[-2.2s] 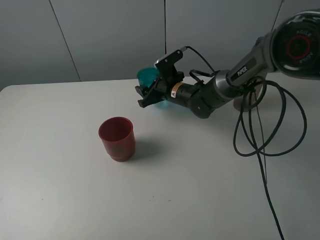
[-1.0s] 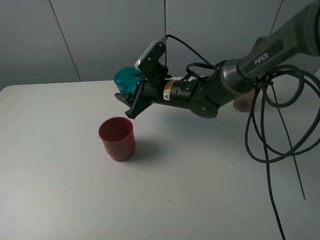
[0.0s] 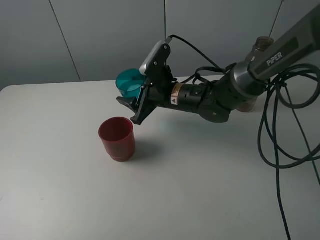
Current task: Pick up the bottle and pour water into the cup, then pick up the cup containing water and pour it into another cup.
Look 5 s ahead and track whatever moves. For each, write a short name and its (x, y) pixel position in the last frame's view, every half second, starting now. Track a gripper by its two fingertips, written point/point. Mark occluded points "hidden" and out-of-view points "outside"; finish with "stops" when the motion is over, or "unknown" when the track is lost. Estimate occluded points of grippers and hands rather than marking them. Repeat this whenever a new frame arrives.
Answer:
teal translucent cup: (134, 87) (133, 86) (131, 86) (129, 85) (128, 81) (124, 76) (119, 73) (117, 69) (116, 68) (117, 70) (133, 73)
black robot gripper: (117, 98)/(130, 79) (118, 99)/(129, 76) (119, 97)/(124, 71) (121, 94)/(119, 65) (121, 89)/(117, 61) (118, 83)/(113, 56) (116, 80)/(107, 54) (117, 78)/(104, 54) (118, 76)/(102, 55) (115, 79)/(105, 55) (118, 83)/(130, 66)

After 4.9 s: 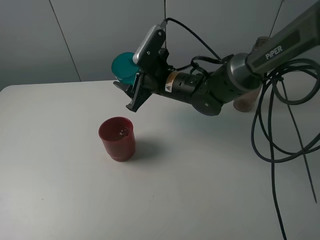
teal translucent cup: (130, 72) (152, 80) (172, 88) (171, 92) (171, 94) stops
black robot gripper: (114, 83)/(126, 64) (136, 85)/(150, 73) (156, 88)/(173, 82) (156, 92)/(173, 86) (156, 94)/(173, 87) (153, 101)/(178, 89) (169, 105)/(191, 96) (198, 78)/(220, 70) outside outside outside

